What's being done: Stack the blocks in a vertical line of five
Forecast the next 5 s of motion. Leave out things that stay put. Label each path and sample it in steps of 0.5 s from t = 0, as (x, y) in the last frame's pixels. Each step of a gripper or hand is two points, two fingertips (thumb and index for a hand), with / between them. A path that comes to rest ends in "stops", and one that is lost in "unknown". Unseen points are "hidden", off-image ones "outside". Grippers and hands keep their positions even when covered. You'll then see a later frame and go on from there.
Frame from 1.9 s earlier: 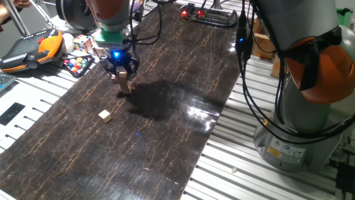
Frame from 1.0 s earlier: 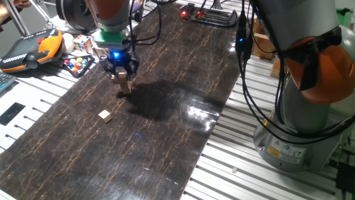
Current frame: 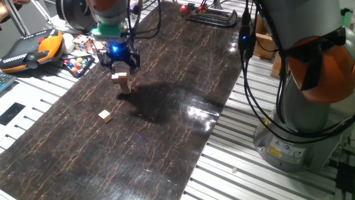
human hand: (29, 2)/(27, 0) (28, 1)/(26, 0) (26, 4)/(24, 1) (15, 7)/(13, 2) (30, 7)/(29, 2) (34, 5)/(36, 1) (32, 8)/(33, 3) (29, 10)/(29, 2) (27, 12)/(27, 4) stops
gripper: (114, 72)/(131, 73) (112, 72)/(129, 73) (112, 82)/(127, 81) (113, 93)/(126, 92) (119, 94)/(121, 93) (120, 94)/(120, 94) (109, 99)/(117, 97) (99, 107)/(116, 102) (95, 112)/(111, 106) (98, 114)/(111, 106) (99, 117)/(110, 108)

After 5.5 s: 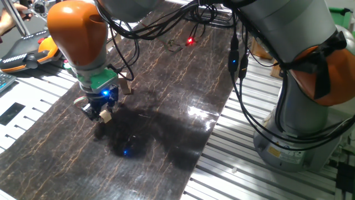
pale wooden cube: (105, 116) (106, 116) (106, 111) (107, 98) (109, 85) (112, 73) (116, 71) (118, 69) stops
human hand: (27, 16)/(27, 8) (27, 16)/(27, 8) (27, 13)/(27, 7) (28, 6)/(26, 3) (29, 2)/(25, 0) outside outside (24, 3)/(22, 0) stops
gripper: (99, 118)/(109, 110) (99, 119)/(109, 111) (101, 116)/(107, 111) (101, 103)/(109, 99) (104, 85)/(112, 81) (108, 73)/(117, 71) (112, 71)/(121, 70) (114, 68)/(123, 68) (116, 69)/(124, 69) stops

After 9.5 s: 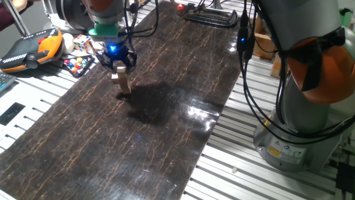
human hand: (26, 3)/(24, 0) (26, 3)/(24, 0) (26, 2)/(24, 0) (26, 2)/(24, 0) (24, 1)/(22, 0) (25, 1)/(23, 0) (34, 1)/(31, 0) (37, 1)/(33, 0) (34, 1)/(30, 0) (35, 2)/(32, 0) (36, 4)/(34, 0)
gripper: (116, 71)/(127, 71) (112, 69)/(130, 70) (113, 66)/(132, 67) (114, 66)/(132, 66) (118, 64)/(129, 64) (123, 64)/(124, 64) (123, 64)/(123, 64) (123, 64)/(123, 64) (122, 55)/(122, 55) (117, 56)/(117, 56) (114, 59)/(114, 59)

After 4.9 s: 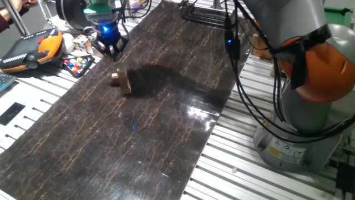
tan wooden cube: (115, 78) (115, 78) (115, 78) (115, 78) (115, 78) (115, 78) (115, 78) (116, 78) (116, 73) (116, 66) (114, 57)
human hand: (35, 3)/(33, 0) (36, 5)/(35, 1) (36, 7)/(35, 2) (37, 9)/(35, 3) (37, 10)/(35, 4) (38, 11)/(36, 5) (40, 12)/(37, 6) (41, 12)/(39, 6) (39, 9)/(37, 4) (37, 4)/(34, 1) (27, 1)/(24, 0)
gripper: (114, 59)/(114, 59) (112, 63)/(112, 63) (111, 67)/(112, 67) (106, 70)/(116, 69) (105, 73)/(118, 72) (106, 74)/(119, 74) (108, 75)/(121, 75) (111, 77)/(120, 77) (112, 75)/(120, 74) (112, 64)/(120, 64) (109, 56)/(117, 56)

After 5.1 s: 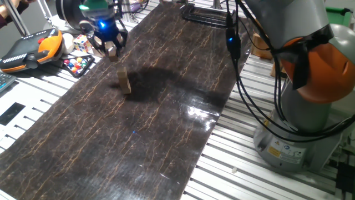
tan wooden cube: (113, 56) (114, 54) (118, 59) (119, 62) (120, 64) stops
human hand: (24, 1)/(22, 0) (22, 1)/(20, 0) (29, 1)/(26, 0) (34, 1)/(30, 0) (37, 1)/(33, 0) stops
gripper: (109, 55)/(117, 54) (110, 54)/(119, 53) (113, 58)/(122, 57) (115, 61)/(123, 60) (115, 62)/(124, 62) stops

